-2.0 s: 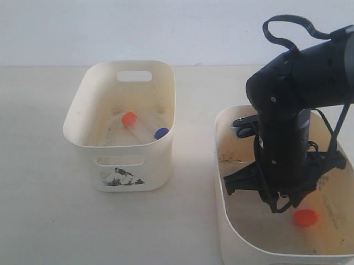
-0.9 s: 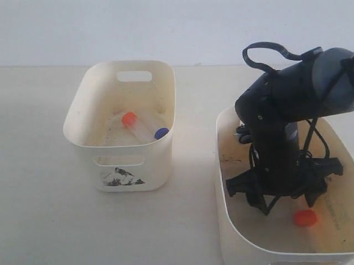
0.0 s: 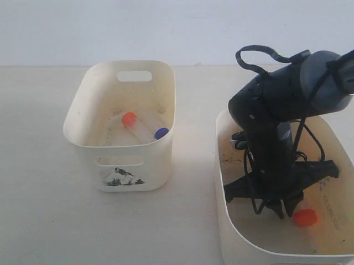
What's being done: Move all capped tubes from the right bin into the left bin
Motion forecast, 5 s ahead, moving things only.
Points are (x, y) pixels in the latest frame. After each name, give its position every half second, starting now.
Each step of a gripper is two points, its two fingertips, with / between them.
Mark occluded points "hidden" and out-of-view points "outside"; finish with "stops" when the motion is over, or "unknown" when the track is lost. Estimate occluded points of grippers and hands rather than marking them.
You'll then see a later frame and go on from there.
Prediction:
clear tube with orange cap: (300, 202) (300, 202) (300, 202) (300, 202) (300, 202) (300, 202) (299, 204) (299, 205) (289, 199) (264, 105) (217, 22)
robot's right gripper: (285, 214)/(291, 212) (289, 204)/(295, 202) (294, 199)/(300, 197) (296, 200)/(302, 198) (264, 209)/(324, 191) (269, 213)/(324, 198) (295, 215)/(317, 210) (296, 215)/(317, 211) (283, 210)/(305, 206) (266, 137)/(291, 138) outside

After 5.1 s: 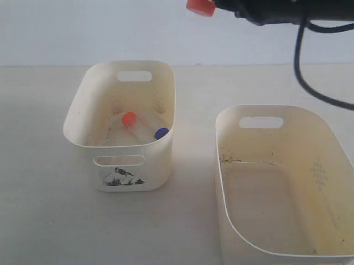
clear tube with orange cap: (203, 1) (155, 23) (134, 72) (114, 121) (110, 131) stops
robot's right gripper: outside (141, 38)/(162, 33) (117, 91)/(135, 85) (122, 90)/(123, 89) (120, 59)/(120, 59) (285, 42)/(286, 42) outside outside outside outside outside

